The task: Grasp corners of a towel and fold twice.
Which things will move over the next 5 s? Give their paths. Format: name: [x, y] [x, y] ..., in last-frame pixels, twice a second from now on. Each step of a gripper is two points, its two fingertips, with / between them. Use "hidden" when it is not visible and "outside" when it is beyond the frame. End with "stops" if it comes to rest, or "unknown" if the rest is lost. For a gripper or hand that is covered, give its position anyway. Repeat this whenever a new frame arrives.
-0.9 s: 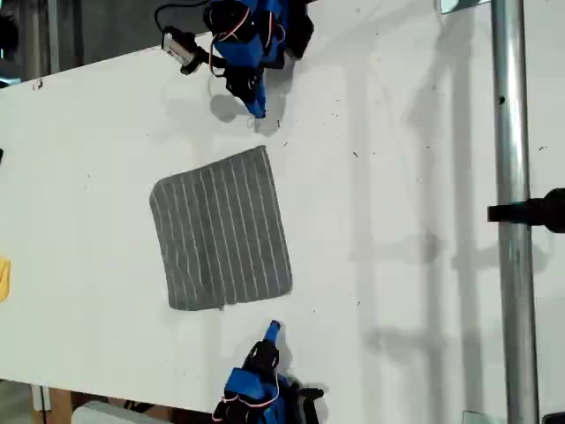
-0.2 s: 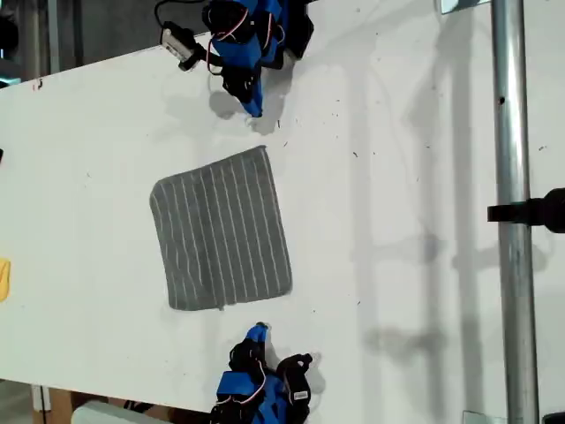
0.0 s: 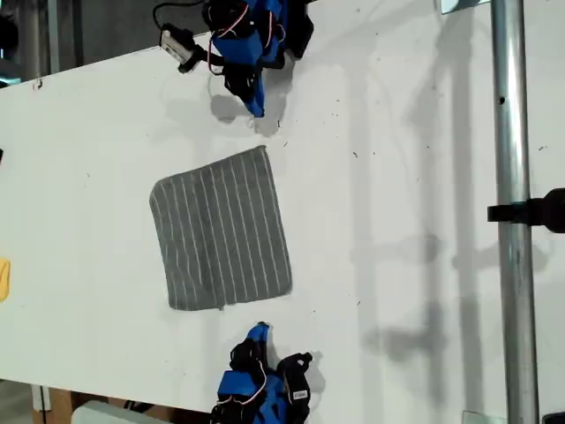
gray striped towel: [222, 232] [222, 232] [222, 232] [222, 232] [222, 232] [222, 234] [222, 234] [222, 234] [224, 235] [242, 238] [236, 241]
robot's left gripper: [264, 322]/[264, 322] [264, 320]/[264, 320] [279, 298]/[279, 298] [278, 298]/[278, 298] [278, 298]/[278, 298] [278, 300]/[278, 300] [267, 292]/[265, 309] [276, 289]/[273, 306] [278, 282]/[278, 283] [283, 282]/[283, 283] [254, 300]/[254, 301]
robot's right gripper: [260, 108]/[259, 108] [240, 114]/[240, 114] [214, 135]/[214, 135] [221, 139]/[233, 156] [247, 146]/[259, 160] [251, 160]/[251, 161] [252, 161]/[252, 161] [251, 163]/[251, 163] [250, 164]/[250, 165] [264, 164]/[264, 165] [220, 177]/[220, 177]

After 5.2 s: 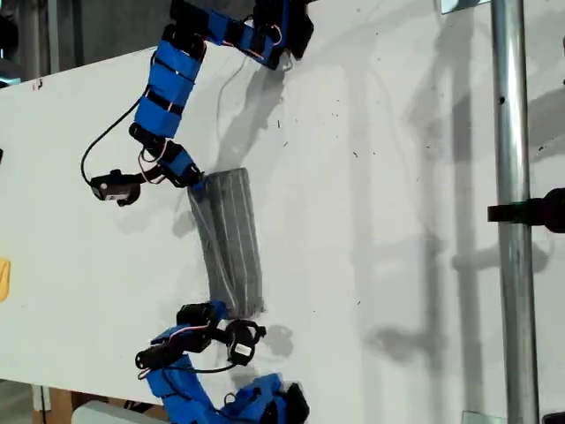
gray striped towel: [228, 242] [227, 241] [226, 239] [225, 239] [224, 238] [223, 238] [223, 238] [224, 208] [226, 173] [230, 156] [232, 174]
robot's left gripper: [225, 303]/[225, 303] [205, 302]/[205, 302] [241, 293]/[241, 297] [237, 315]/[238, 335] [236, 332]/[238, 345] [273, 321]/[273, 321] [278, 319]/[278, 319] [278, 320]/[278, 320] [278, 320]/[278, 321] stops
robot's right gripper: [195, 179]/[195, 179] [184, 179]/[185, 180] [219, 179]/[220, 180] [226, 178]/[229, 182] [206, 142]/[213, 165] [239, 94]/[233, 126] [220, 127]/[213, 157] [220, 175]/[215, 201] [220, 140]/[220, 141] [216, 128]/[216, 129] [188, 174]/[180, 192]

